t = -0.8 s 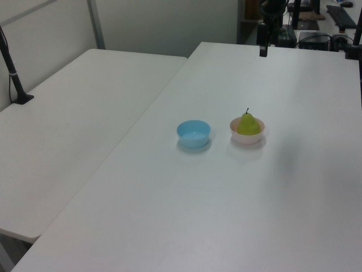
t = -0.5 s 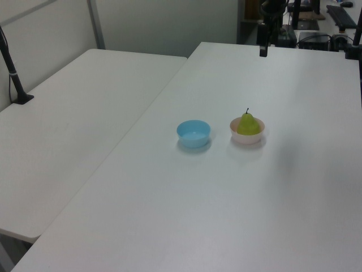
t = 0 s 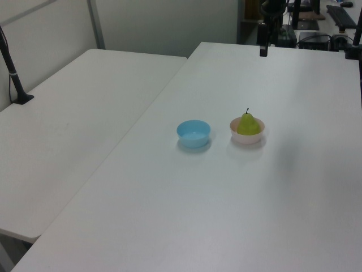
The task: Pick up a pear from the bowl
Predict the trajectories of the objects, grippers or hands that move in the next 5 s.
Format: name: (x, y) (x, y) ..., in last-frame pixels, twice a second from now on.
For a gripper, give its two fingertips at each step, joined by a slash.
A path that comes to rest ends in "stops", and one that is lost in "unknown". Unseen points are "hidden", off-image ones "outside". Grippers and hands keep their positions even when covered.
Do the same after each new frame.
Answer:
gripper: (273, 45)/(263, 56) (275, 41)/(265, 52) (277, 37)/(267, 47) (277, 37)/(267, 47) (276, 40)/(267, 51) (272, 53)/(268, 65) (260, 79)/(258, 92) (254, 100)/(252, 114) (251, 111)/(249, 125) (249, 117)/(248, 130) (249, 122)/(248, 134)

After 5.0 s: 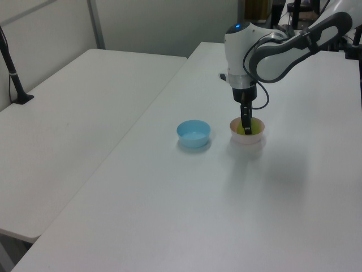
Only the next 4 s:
green pear: (248, 126) (247, 123) (249, 107) (257, 82) (263, 75) (262, 88) (261, 94) stops
gripper: (249, 122)/(248, 134) (249, 123)/(248, 133) (249, 107)/(248, 116) (258, 71)/(256, 79) (266, 72)/(262, 79) (264, 88)/(260, 96) (264, 86)/(259, 96) (259, 72)/(254, 84) (260, 64)/(253, 77)

